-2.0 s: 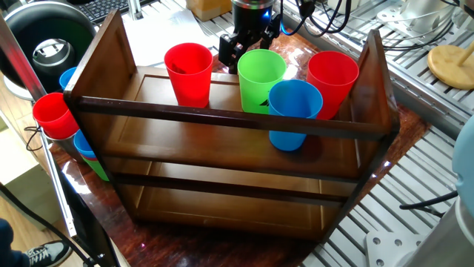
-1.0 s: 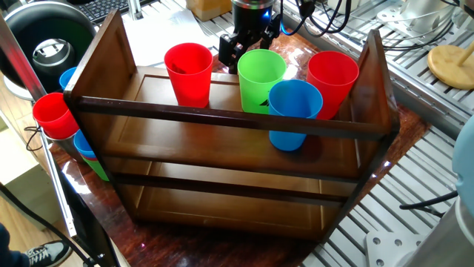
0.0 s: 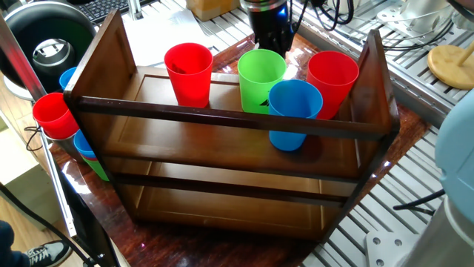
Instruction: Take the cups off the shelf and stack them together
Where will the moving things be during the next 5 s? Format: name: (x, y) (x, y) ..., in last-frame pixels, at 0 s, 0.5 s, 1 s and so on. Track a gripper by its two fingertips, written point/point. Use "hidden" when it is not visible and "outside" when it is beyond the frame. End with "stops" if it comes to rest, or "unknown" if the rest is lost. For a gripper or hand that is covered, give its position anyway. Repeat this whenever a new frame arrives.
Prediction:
gripper: (279, 75)/(279, 74) (285, 70)/(285, 69) (291, 47)/(292, 47) (297, 28)/(297, 28) (295, 24)/(295, 23) (288, 24)/(288, 23) (275, 29)/(275, 29) (288, 28)/(286, 24) (297, 36)/(292, 24) (312, 47)/(305, 35) (322, 56)/(314, 44)

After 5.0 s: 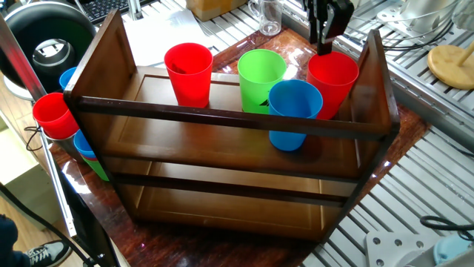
red plastic cup: (331, 83) (331, 83) (329, 82) (320, 79) (313, 63) (296, 35) (279, 32) (281, 39) (283, 39) (281, 40) (283, 53)
gripper: (323, 56)/(314, 44) (323, 61)/(315, 50) (318, 64)/(312, 54) (311, 60)/(311, 59) (307, 47)/(307, 47) (289, 18)/(289, 17) (268, 14)/(267, 13) (273, 24)/(272, 24) (277, 25)/(277, 25) (275, 23)/(275, 23) (277, 37)/(277, 37)

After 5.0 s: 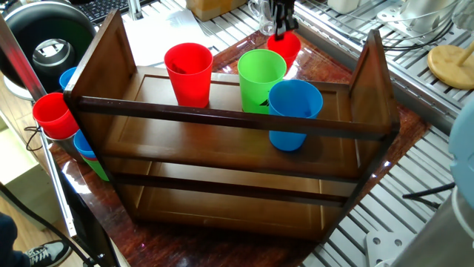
red plastic cup: (283, 53) (288, 52) (287, 54) (284, 58) (279, 68) (280, 80) (281, 82) hidden hidden hidden hidden
gripper: (278, 40)/(277, 40) (283, 40)/(282, 39) (289, 38)/(289, 37) (276, 47)/(276, 46) (276, 63)/(274, 56) (278, 72)/(275, 66) (278, 66)/(275, 60) (273, 60)/(270, 53) (286, 58)/(284, 53) (293, 47)/(292, 46) (277, 41)/(276, 38)

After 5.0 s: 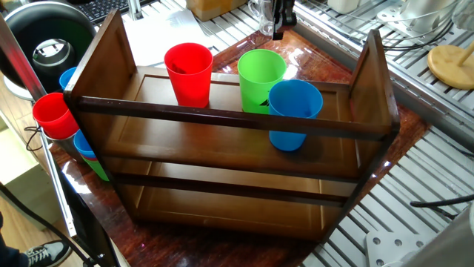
gripper: (277, 41)/(276, 38) (290, 38)/(286, 25) (297, 32)/(297, 29) (292, 23)/(292, 22) (289, 34)/(288, 28) (291, 48)/(291, 41) (293, 51)/(294, 47) (295, 37)/(295, 37) (293, 35)/(293, 32) (295, 46)/(295, 36) (288, 64)/(289, 53)

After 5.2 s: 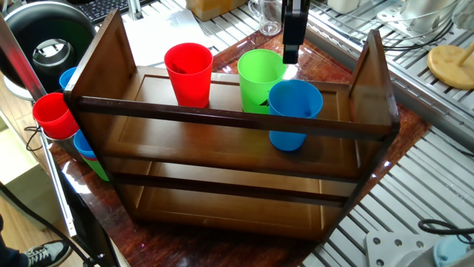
blue plastic cup: (293, 113) (293, 113) (293, 113) (293, 113) (293, 113) (293, 113) (296, 114) (302, 114) (306, 102) (310, 67) (304, 30)
gripper: (288, 66)/(289, 55) (290, 59)/(289, 50) (283, 57)/(281, 46) (291, 64)/(290, 52) (296, 79)/(294, 66) (302, 93)/(300, 80) (302, 99)/(301, 87) (302, 93)/(302, 92) (304, 84)/(304, 83) (308, 48)/(308, 47) (293, 10)/(293, 10)

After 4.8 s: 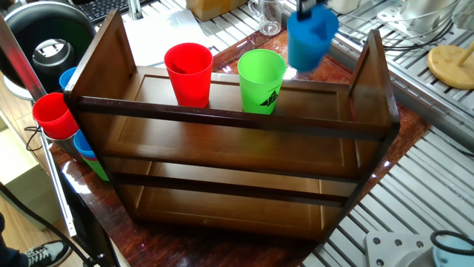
blue plastic cup: (310, 38) (296, 25) (289, 34) (293, 33) (289, 32) (278, 40) (273, 47) (280, 45) (261, 50) (254, 58) (250, 76)
gripper: (303, 25)/(303, 24) (283, 8)/(283, 7) (279, 18)/(278, 17) (289, 17)/(289, 17) (284, 14)/(284, 13) (264, 25)/(264, 25) (265, 33)/(265, 33) (276, 32)/(276, 31) (260, 34)/(260, 33) (250, 45)/(250, 44) (247, 61)/(247, 61)

